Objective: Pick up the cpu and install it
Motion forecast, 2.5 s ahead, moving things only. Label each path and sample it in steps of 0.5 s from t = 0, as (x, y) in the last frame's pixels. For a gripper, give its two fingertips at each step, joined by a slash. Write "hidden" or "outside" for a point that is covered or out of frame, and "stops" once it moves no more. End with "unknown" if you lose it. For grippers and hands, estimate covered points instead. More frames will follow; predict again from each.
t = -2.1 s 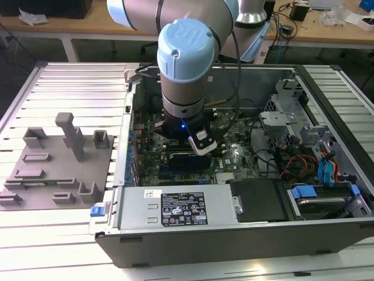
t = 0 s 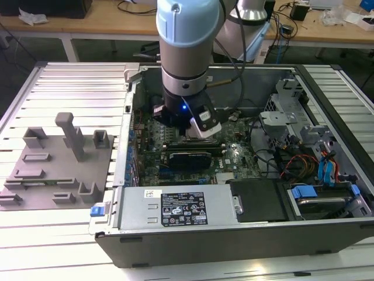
gripper: (182, 134)/(182, 134) (184, 135)/(184, 135) (188, 135)/(188, 135) (191, 130)/(191, 131) (198, 129)/(198, 129) (202, 125)/(202, 125)

